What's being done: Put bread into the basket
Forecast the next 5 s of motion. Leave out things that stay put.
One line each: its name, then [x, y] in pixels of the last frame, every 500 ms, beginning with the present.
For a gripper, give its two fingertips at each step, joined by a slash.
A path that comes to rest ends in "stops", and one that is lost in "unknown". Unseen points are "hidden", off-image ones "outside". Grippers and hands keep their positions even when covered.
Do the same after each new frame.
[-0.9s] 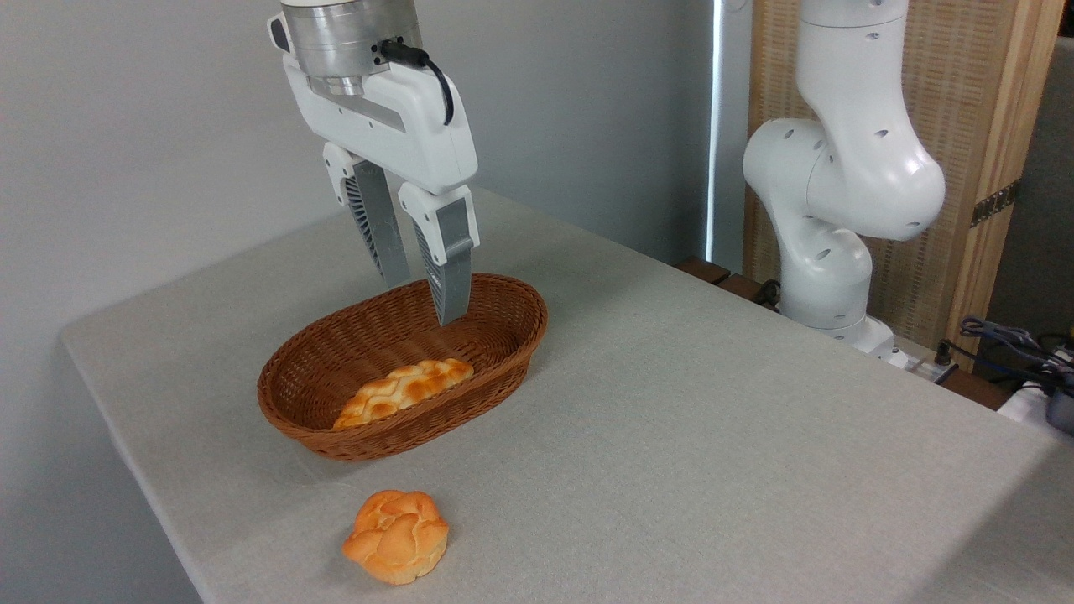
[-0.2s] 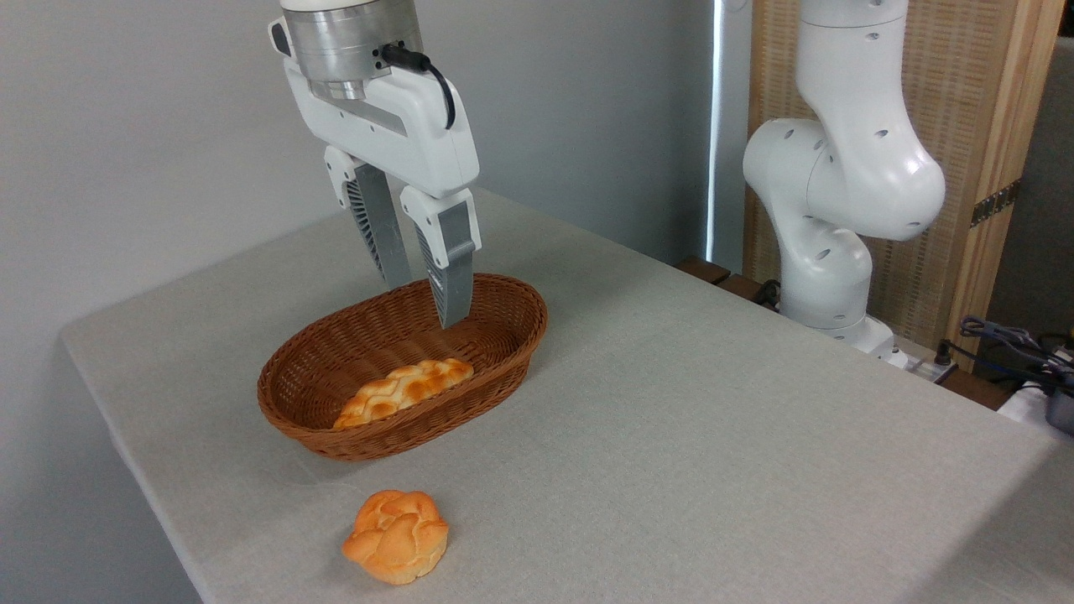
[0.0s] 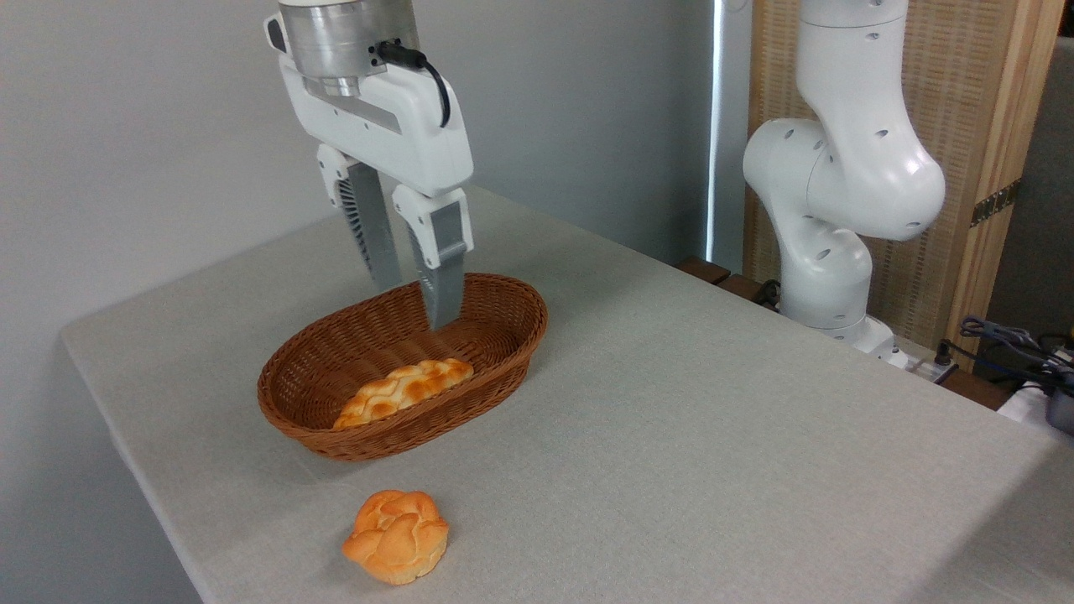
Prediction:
round knotted bread roll: [396, 535] [396, 535] [396, 535] [394, 535] [393, 535] [391, 535] [374, 441] [357, 348] [355, 328] [383, 326] [416, 325]
robot gripper: [388, 290]/[443, 327] [337, 376]/[394, 423] [381, 483]/[436, 532] [383, 493]/[431, 539] [384, 503]/[426, 545] [386, 513]/[421, 552] [369, 422]/[399, 454] [352, 330]/[377, 357] [350, 312]/[374, 337] [338, 308]/[371, 343] [322, 302]/[368, 351]

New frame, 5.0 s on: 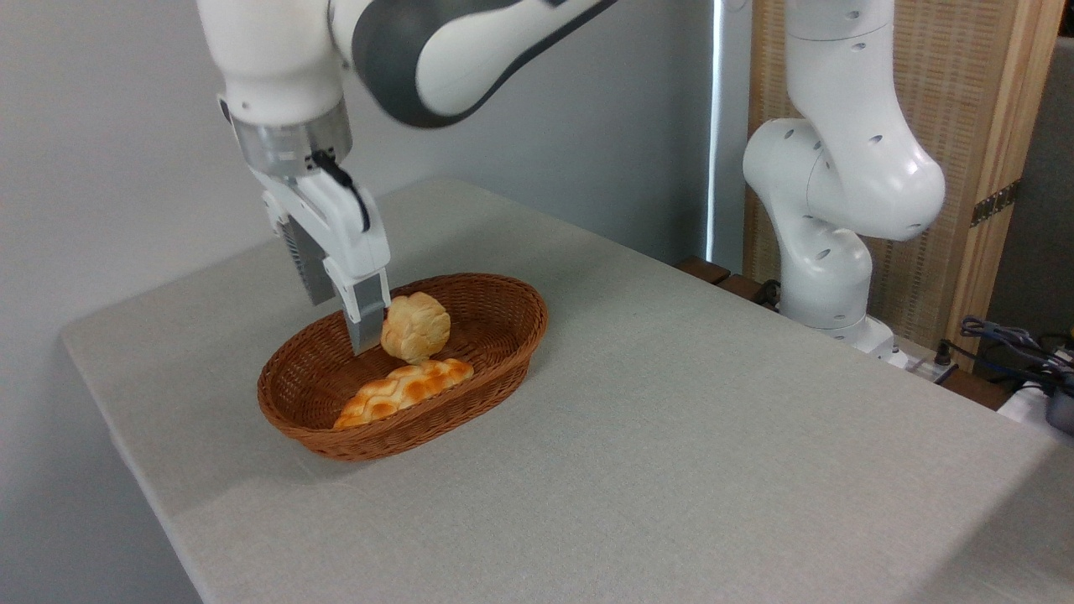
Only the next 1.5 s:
robot gripper: [322, 302]/[368, 351] [352, 297]/[408, 342] [374, 299]/[430, 339] [399, 304]/[455, 341]

